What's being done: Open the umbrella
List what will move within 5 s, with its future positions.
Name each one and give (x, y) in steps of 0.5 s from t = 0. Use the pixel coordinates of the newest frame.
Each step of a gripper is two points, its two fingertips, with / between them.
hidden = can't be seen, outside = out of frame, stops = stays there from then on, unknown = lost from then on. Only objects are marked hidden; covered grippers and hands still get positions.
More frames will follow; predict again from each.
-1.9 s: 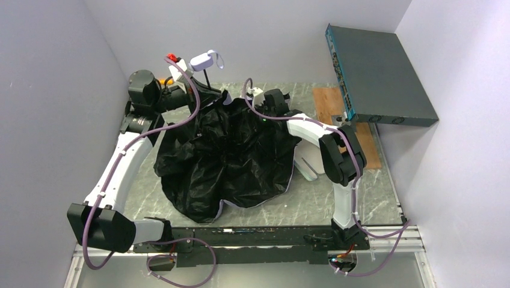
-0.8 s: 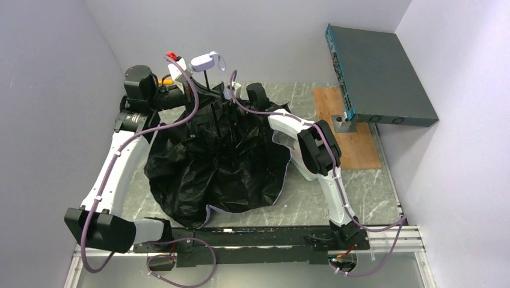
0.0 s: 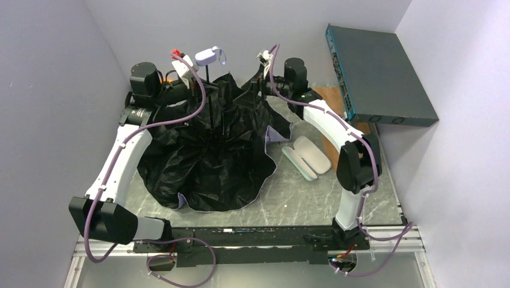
lavender umbrella with black lining: (212, 146) (210, 149) (209, 151) (209, 141) (207, 140) (203, 136) (199, 133) (201, 128) (220, 134) (219, 140) (219, 144)
robot's left gripper: (218, 88)/(218, 88) (219, 85)/(219, 85) (212, 76)/(220, 86) (185, 95)/(197, 103) (211, 103)/(217, 110) (217, 102)/(220, 106) (209, 107)/(212, 110) (199, 96)/(205, 104) (211, 95)/(218, 107) (215, 100)/(220, 110) (220, 110)/(222, 113)
robot's right gripper: (233, 102)/(240, 89) (209, 119)/(214, 105) (203, 109)/(203, 108) (211, 94)/(212, 93) (206, 89)/(207, 89) (206, 84)/(207, 83) (209, 86)/(209, 86) (208, 76)/(209, 75) (206, 76)/(207, 75) (205, 88)/(205, 87) (207, 94)/(208, 93)

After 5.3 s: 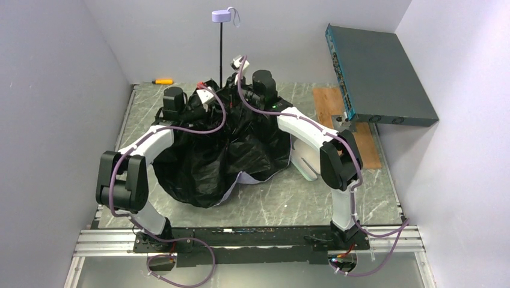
lavender umbrella with black lining: (221, 143) (215, 137) (203, 137) (194, 139) (189, 138) (189, 135) (185, 133) (168, 119) (132, 94) (103, 78) (96, 76)
robot's left gripper: (225, 110)/(227, 114) (224, 100)/(226, 104) (218, 104)/(221, 108) (215, 98)/(221, 107) (216, 91)/(222, 100) (212, 87)/(218, 95) (211, 100)/(214, 105) (202, 92)/(202, 93) (183, 65)/(184, 66) (169, 64)/(169, 65) (164, 65)/(164, 66)
robot's right gripper: (214, 93)/(215, 93) (215, 78)/(216, 77) (212, 74)/(213, 74) (205, 76)/(206, 76) (202, 72)/(202, 71) (201, 74)/(202, 73) (201, 75)/(202, 74) (210, 92)/(221, 76) (258, 103)/(272, 89) (269, 76)/(287, 62) (258, 116)/(264, 102)

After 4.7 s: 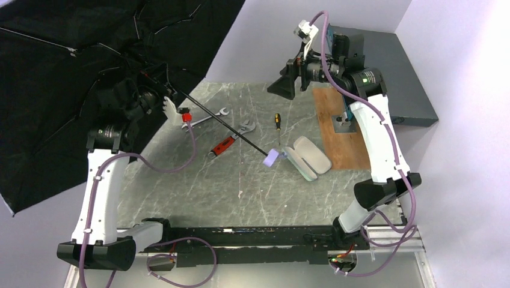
lavender umbrella with black lining: (92, 72) (100, 79) (112, 81) (126, 80) (139, 80) (142, 79) (139, 77) (137, 76) (138, 80) (136, 88) (124, 106)
robot's left gripper: (166, 66)/(166, 67) (165, 64)/(165, 65) (170, 67)/(170, 67) (175, 73)/(175, 74) (179, 68)/(178, 68) (170, 62)/(169, 64) (167, 60)/(166, 62) (167, 56)/(166, 58) (165, 57)/(165, 59) (157, 55)/(155, 62) (148, 78)/(143, 94)
robot's right gripper: (268, 89)/(279, 73) (249, 137)/(253, 123) (248, 147)/(251, 141) (261, 157)/(261, 156) (261, 152)/(261, 151) (257, 150)/(258, 149) (256, 145)/(256, 145) (257, 143)/(257, 142) (256, 141)/(256, 140) (254, 151)/(254, 150) (235, 162)/(236, 161)

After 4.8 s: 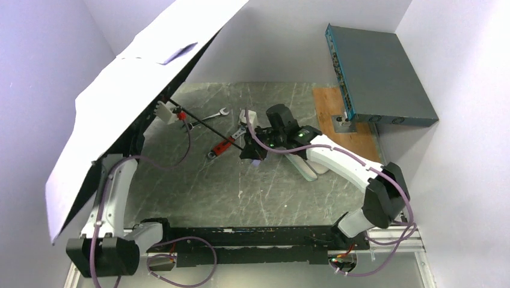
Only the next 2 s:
lavender umbrella with black lining: (127, 103) (120, 112) (149, 121) (162, 118) (173, 116)
robot's left gripper: (145, 62)/(140, 78) (171, 113)/(163, 130) (207, 135)/(199, 153) (235, 150)/(233, 173) (232, 146)/(241, 166)
robot's right gripper: (240, 157)/(240, 156) (228, 159)/(228, 158) (225, 157)/(230, 146) (273, 150)/(286, 133) (289, 172)/(303, 153)

